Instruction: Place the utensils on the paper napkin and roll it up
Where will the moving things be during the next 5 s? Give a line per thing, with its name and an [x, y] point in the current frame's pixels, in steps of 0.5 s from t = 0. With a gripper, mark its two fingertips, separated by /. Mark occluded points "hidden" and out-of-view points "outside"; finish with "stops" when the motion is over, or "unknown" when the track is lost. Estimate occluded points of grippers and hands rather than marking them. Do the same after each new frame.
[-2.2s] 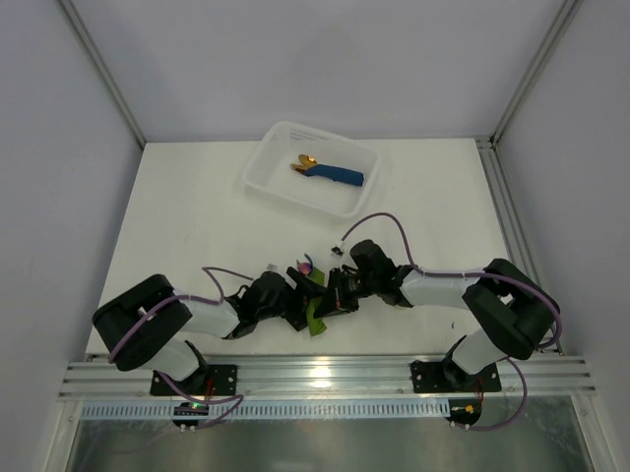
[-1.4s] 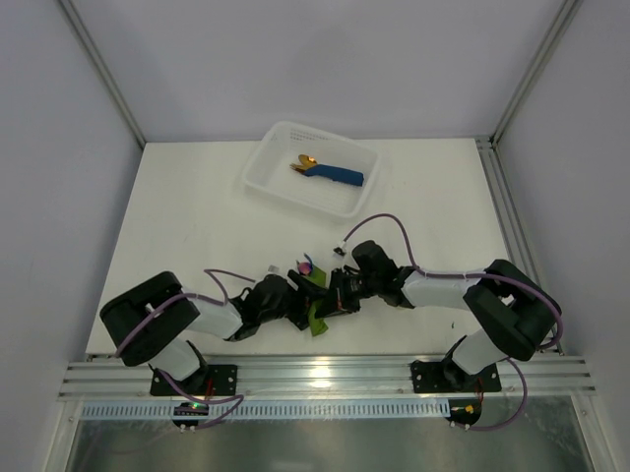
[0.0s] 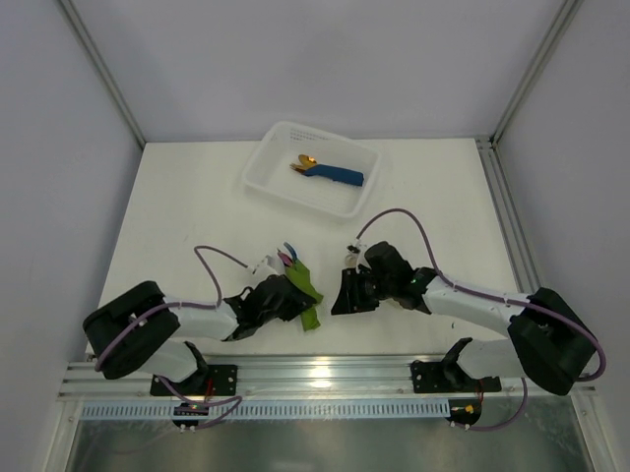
green napkin roll with iridescent utensils: [301, 289] [297, 289] [292, 289] [291, 287] [291, 286] stops
robot's left gripper: [311, 301]/[313, 299] [293, 305]/[295, 305] [297, 302]/[299, 302] [301, 302]/[304, 302] [303, 298]/[305, 299] [303, 298]/[305, 298] [302, 296]/[304, 296] [296, 294]/[299, 294] [299, 296]/[301, 296] stops
robot's right gripper: [332, 312]/[341, 311] [326, 302]/[336, 299] [306, 295]/[315, 291] [296, 297]/[305, 294] [293, 297]/[302, 295] [291, 296]/[300, 294] [289, 293]/[297, 291] [286, 288]/[293, 287] [294, 280]/[307, 272] [291, 282]/[302, 271] [282, 275]/[292, 266]

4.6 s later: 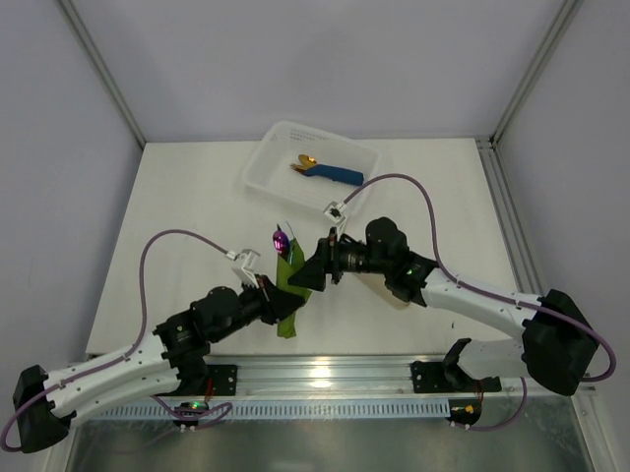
robot's right gripper: [289, 279]/[300, 268] [280, 271]/[289, 263] [276, 270]/[285, 264] [285, 270]/[301, 260] [278, 272]/[290, 264] [274, 267]/[279, 263] [273, 269]/[275, 266] [273, 271]/[274, 270] [275, 276]/[275, 275] stops

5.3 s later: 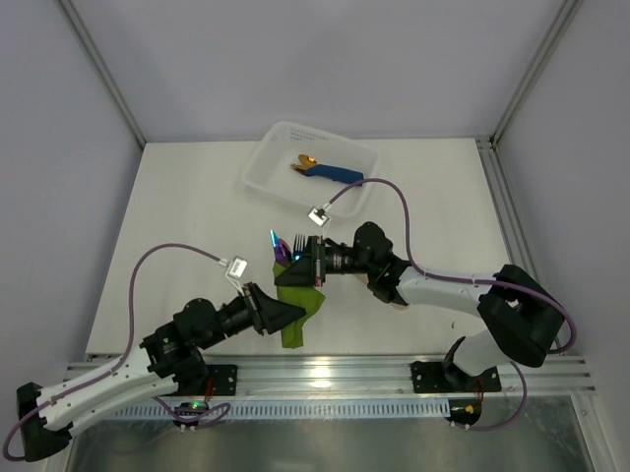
green napkin roll with iridescent utensils: [295, 292] [296, 292] [296, 291] [291, 288] [284, 284] [279, 280] [279, 275] [279, 272] [278, 271] [275, 268] [272, 267]
robot's left gripper: [301, 308]/[305, 310] [306, 313]/[308, 313] [307, 313]/[308, 313] [302, 311]/[303, 311] [297, 308]/[298, 308] [292, 299]/[293, 299] [293, 295]/[294, 296] [292, 292]/[293, 292] [292, 292]/[294, 292] stops
robot's right gripper: [276, 280]/[276, 279] [276, 280]/[276, 280] [276, 282]/[276, 281] [274, 282]/[278, 279] [278, 274]/[287, 270] [294, 275]/[308, 266] [290, 295]/[304, 283] [294, 292]/[310, 278] [284, 295]/[297, 283] [274, 290]/[286, 280] [270, 284]/[278, 279]

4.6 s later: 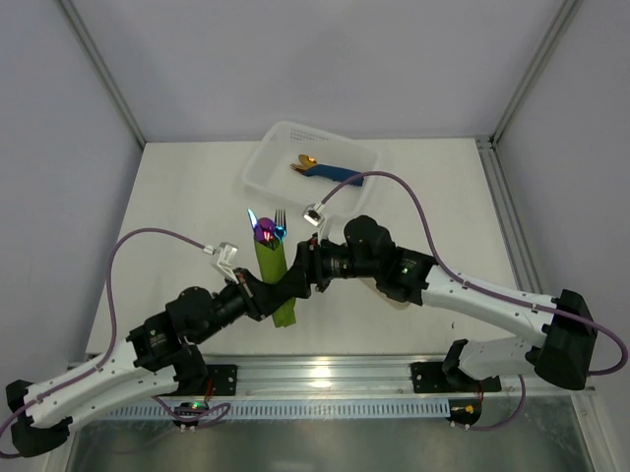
green napkin roll with iridescent utensils: [275, 268] [271, 267] [267, 266] [264, 266] [263, 265] [264, 265] [266, 267] [267, 269] [269, 275] [288, 235] [309, 178]
robot's left gripper: [293, 289]/[294, 289] [292, 287]/[293, 287] [289, 286]/[290, 286] [287, 285]/[288, 285] [287, 284]/[288, 284] [289, 284]/[290, 284] [289, 285]/[290, 286] [290, 287]/[291, 288] [283, 291]/[292, 293] [234, 276]/[252, 272] [236, 279]/[264, 270]
robot's right gripper: [273, 289]/[284, 280] [270, 284]/[277, 279] [267, 282]/[270, 278] [263, 280]/[266, 277] [262, 277]/[264, 274] [262, 273]/[263, 270] [256, 276]/[257, 273] [257, 278]/[257, 277] [259, 283]/[260, 283] [276, 256]/[276, 256] [304, 185]/[305, 184]

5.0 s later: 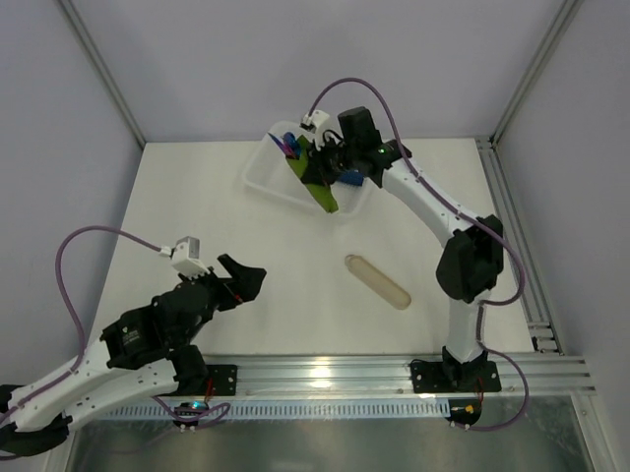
green napkin roll with iridescent utensils: [308, 174] [325, 157] [319, 180] [305, 191] [293, 209] [298, 203] [297, 209] stops
white plastic basket: [311, 170] [311, 170] [311, 170] [309, 174] [304, 189] stops
blue napkin roll with gold utensils: [328, 172] [328, 172] [328, 172] [327, 176] [326, 193] stops
robot's right gripper: [303, 181]/[304, 180] [321, 162]/[322, 161] [317, 183]/[317, 182] [303, 200]/[303, 199] [287, 222]/[288, 221] [293, 211]/[294, 210] [292, 222]/[293, 222] [292, 226]/[293, 226] [291, 226]/[294, 225] [288, 225]/[295, 222] [287, 222]/[297, 218]

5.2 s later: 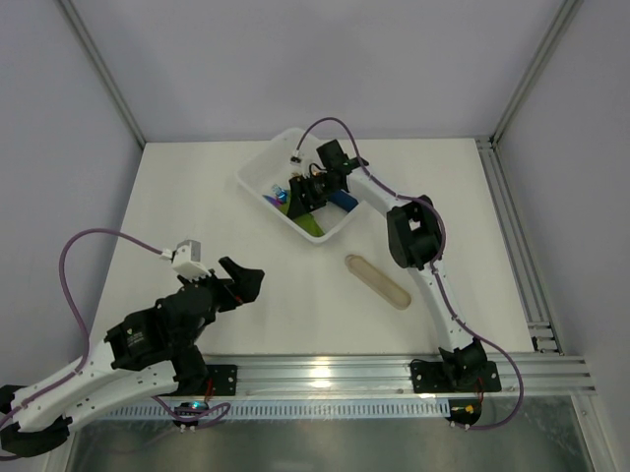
robot's left gripper: [234, 279]/[263, 271] [236, 280]/[267, 273] [233, 280]/[266, 273] [218, 276]/[253, 266] [217, 259]/[255, 248] [209, 259]/[249, 248] [202, 259]/[242, 248] [200, 259]/[240, 247] [198, 261]/[237, 248] [207, 273]/[244, 259] [228, 305]/[257, 289]
robot's right gripper: [288, 220]/[299, 216] [291, 217]/[303, 212] [295, 210]/[310, 202] [298, 195]/[314, 190] [298, 199]/[312, 195] [287, 210]/[300, 205] [295, 213]/[300, 212] [303, 205]/[304, 204] [307, 208]/[311, 208] [300, 192]/[325, 190] [355, 252]/[385, 247]

